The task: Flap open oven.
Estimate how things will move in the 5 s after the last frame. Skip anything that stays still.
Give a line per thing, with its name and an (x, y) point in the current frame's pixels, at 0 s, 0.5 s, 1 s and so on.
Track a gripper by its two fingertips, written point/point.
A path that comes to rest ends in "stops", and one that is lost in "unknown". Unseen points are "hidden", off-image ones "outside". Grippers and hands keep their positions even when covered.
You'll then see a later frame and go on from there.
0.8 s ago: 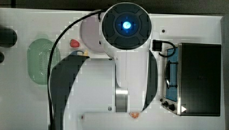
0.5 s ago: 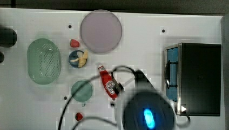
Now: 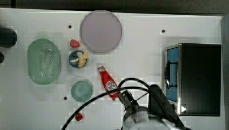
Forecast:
blue oven door with black handle: (171, 74) (171, 74) (171, 74) (171, 74) (171, 74) (171, 74) (170, 74) hidden hidden (152, 73) (152, 73)
gripper: (139, 115)/(128, 98) (140, 96)/(135, 89) (164, 89)/(158, 85) (182, 78)/(175, 77) (177, 79)/(171, 78) (177, 76)/(171, 75) (176, 76)/(170, 76) (165, 75)/(159, 75) (148, 73)/(143, 74) (139, 78)/(135, 78) (134, 74)/(130, 73)

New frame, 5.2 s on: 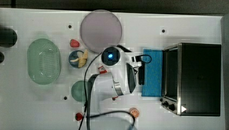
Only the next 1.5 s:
gripper: (130, 69)/(126, 66) (134, 64)/(129, 59) (142, 70)/(136, 62) (136, 74)/(131, 67)

